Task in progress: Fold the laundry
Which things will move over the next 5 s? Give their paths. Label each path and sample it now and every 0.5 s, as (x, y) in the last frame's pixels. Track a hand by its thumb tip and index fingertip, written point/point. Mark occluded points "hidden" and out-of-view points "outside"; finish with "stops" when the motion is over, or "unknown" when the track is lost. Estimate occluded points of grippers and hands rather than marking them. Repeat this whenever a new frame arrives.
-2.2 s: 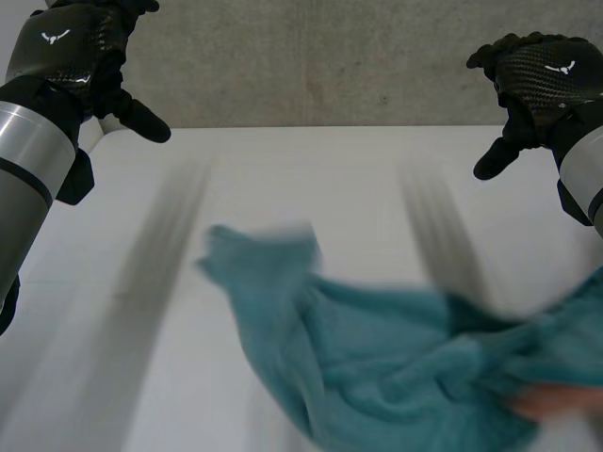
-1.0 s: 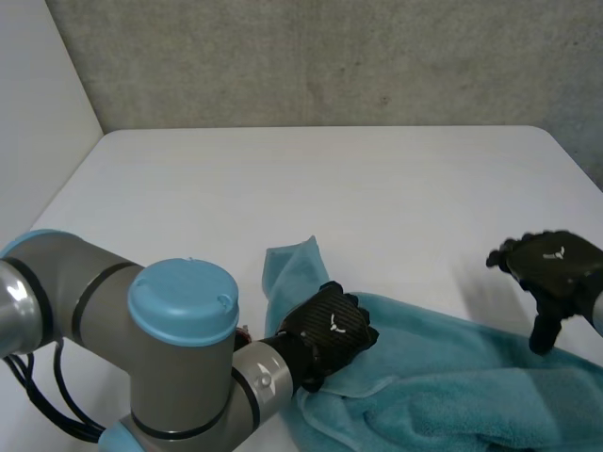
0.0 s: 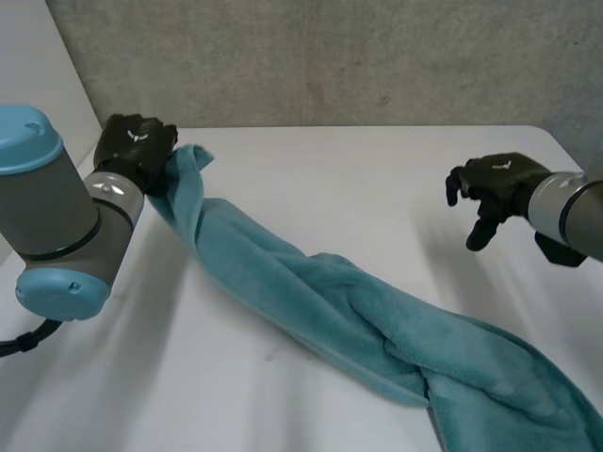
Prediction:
teal towel: (384, 320) (382, 318) (371, 313) (360, 307) (349, 301) (325, 202) (301, 104) (285, 231) (287, 250) (287, 246) (287, 240)
left robot hand: (165, 179)/(173, 137) (146, 188)/(156, 143) (146, 189)/(157, 144) (147, 190)/(157, 144) (147, 190)/(157, 145) (121, 118)/(128, 80) (94, 45)/(98, 14) (124, 244)/(137, 179) (156, 299)/(186, 235) (166, 295)/(191, 256) (157, 270)/(170, 245)
right robot hand: (474, 245)/(451, 201) (389, 411)/(347, 343) (393, 389)/(357, 331) (396, 368)/(368, 320) (399, 347)/(379, 309) (445, 205)/(423, 169) (490, 64)/(467, 28) (432, 282)/(406, 249) (425, 314)/(399, 280) (435, 303)/(410, 257) (447, 289)/(423, 226)

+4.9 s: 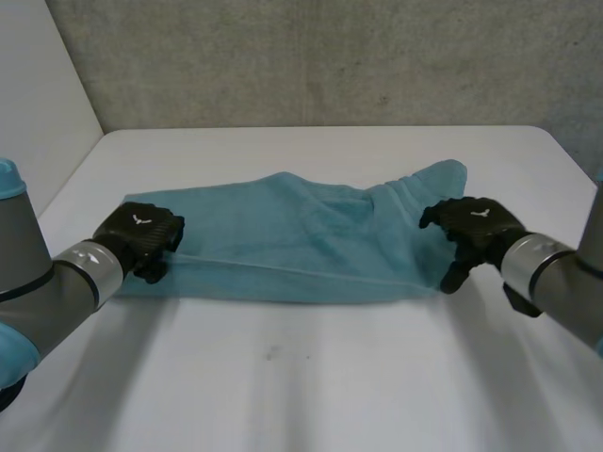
teal towel: (287, 241) (287, 236) (299, 167) (311, 98) (319, 79) (312, 230) (310, 244) (305, 249) (306, 247) stops
left robot hand: (162, 269)/(175, 245) (139, 271)/(151, 245) outside outside outside (137, 267)/(151, 223) (125, 299)/(150, 243) (106, 300)/(133, 253) (104, 298)/(125, 260) (102, 296)/(118, 267) (95, 290)/(107, 264)
right robot hand: (447, 287)/(423, 223) (449, 296)/(422, 236) outside outside outside (455, 272)/(433, 240) (458, 290)/(435, 259) (456, 298)/(434, 266) (456, 299)/(434, 268) (455, 300)/(434, 269) (469, 305)/(453, 270)

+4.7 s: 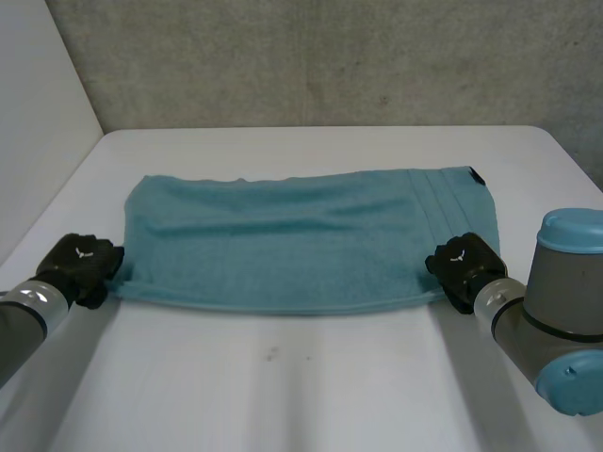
teal towel: (307, 244) (309, 242) (310, 240) (308, 224) (309, 235) (309, 238) (308, 228) (321, 256) (323, 152) (319, 77) (317, 237)
left robot hand: (102, 296)/(115, 269) (91, 286)/(101, 260) (82, 279)/(91, 253) (78, 259)/(85, 234) (86, 264)/(93, 239) (89, 267)/(95, 243) (88, 267)/(94, 243) (91, 305)/(101, 281) (87, 201)/(94, 168) (88, 122)/(94, 82) (107, 267)/(122, 232)
right robot hand: (455, 300)/(433, 269) (478, 309)/(465, 270) (490, 309)/(490, 271) (523, 240)/(521, 221) (499, 301)/(489, 260) (492, 320)/(479, 268) (519, 266)/(512, 239) (556, 295)/(535, 272) (566, 196)/(548, 166) (556, 122)/(542, 85) (516, 262)/(493, 230)

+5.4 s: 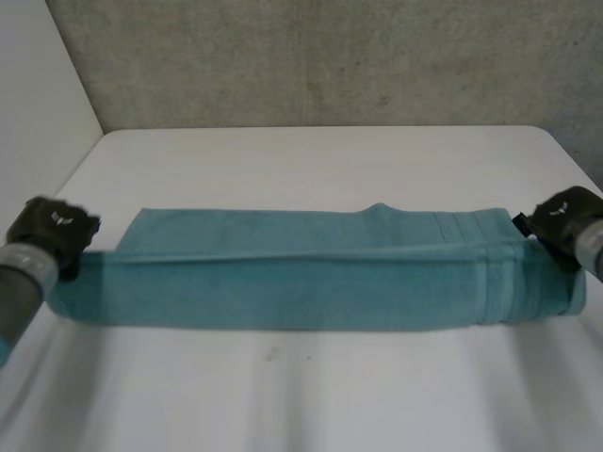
teal towel: (320, 271) (323, 243) (325, 249) (325, 249) (336, 250) (365, 254) (369, 260) (330, 261) stops
left robot hand: (74, 271)/(92, 235) (138, 195)/(150, 155) (138, 198)/(154, 119) (157, 247)/(163, 164) (161, 259)/(164, 175) (158, 260)/(162, 176) (152, 258)/(155, 173) (178, 255)/(186, 169) (218, 256)/(231, 171) (206, 269)/(211, 193) (192, 270)/(193, 194)
right robot hand: (562, 261)/(533, 232) (505, 211)/(493, 175) (518, 200)/(509, 123) (535, 279)/(519, 225) (560, 280)/(545, 243) (574, 226)/(560, 195) (439, 209)/(420, 176) (303, 273)/(277, 224) (402, 271)/(378, 200) (426, 291)/(407, 240) (396, 280)/(376, 240)

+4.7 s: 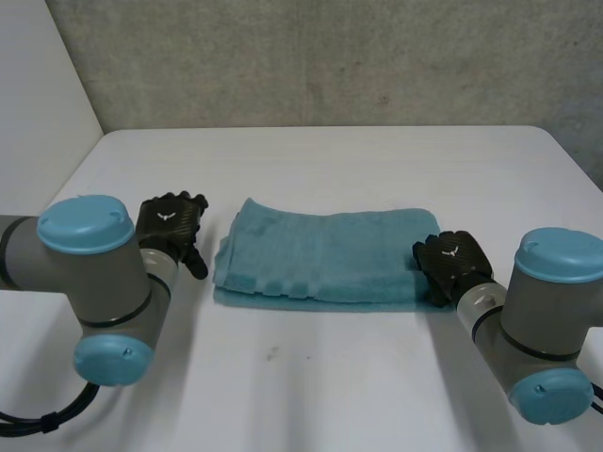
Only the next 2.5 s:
teal towel: (330, 261) (327, 261) (322, 265) (318, 270) stops
left robot hand: (202, 274)/(204, 202) (186, 268)/(186, 190) (195, 248)/(199, 164) (274, 248)/(287, 168) (257, 294)/(262, 224) (151, 156)/(155, 50)
right robot hand: (435, 299)/(418, 256) (369, 268)/(348, 229) (335, 246)/(308, 188) (368, 249)/(351, 168) (364, 292)/(337, 228) (503, 138)/(505, 33)

